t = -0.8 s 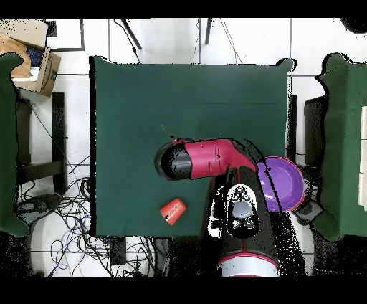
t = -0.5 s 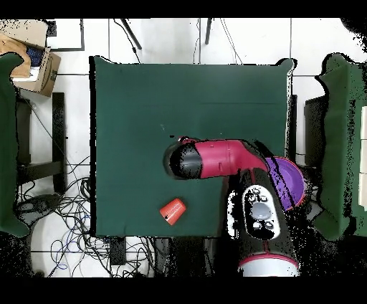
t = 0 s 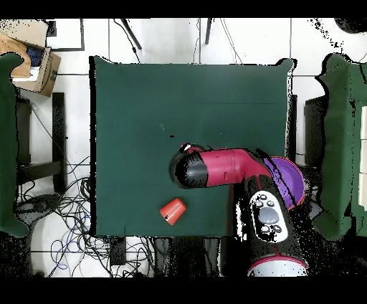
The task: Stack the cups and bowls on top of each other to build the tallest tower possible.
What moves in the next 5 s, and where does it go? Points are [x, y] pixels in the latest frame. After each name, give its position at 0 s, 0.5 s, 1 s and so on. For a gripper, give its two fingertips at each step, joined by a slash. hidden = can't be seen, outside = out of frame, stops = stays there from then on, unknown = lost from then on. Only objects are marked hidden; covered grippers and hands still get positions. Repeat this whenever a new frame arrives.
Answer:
gripper: [196, 147]/[207, 151] [183, 160]/[194, 163] [176, 173]/[187, 175] [177, 185]/[188, 186] [190, 188]/[201, 190] [199, 188]/[210, 189] [199, 190]/[211, 190] [206, 196]/[218, 196] [211, 201]/[222, 200] [209, 202]/[220, 201] [218, 205]/[229, 205]

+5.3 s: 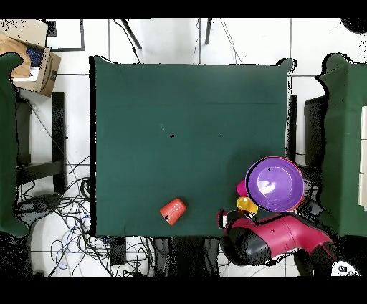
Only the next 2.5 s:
gripper: [224, 209]/[235, 208] [222, 210]/[233, 208] [217, 211]/[228, 209] [214, 211]/[225, 209] [213, 211]/[224, 210] [220, 214]/[230, 212]

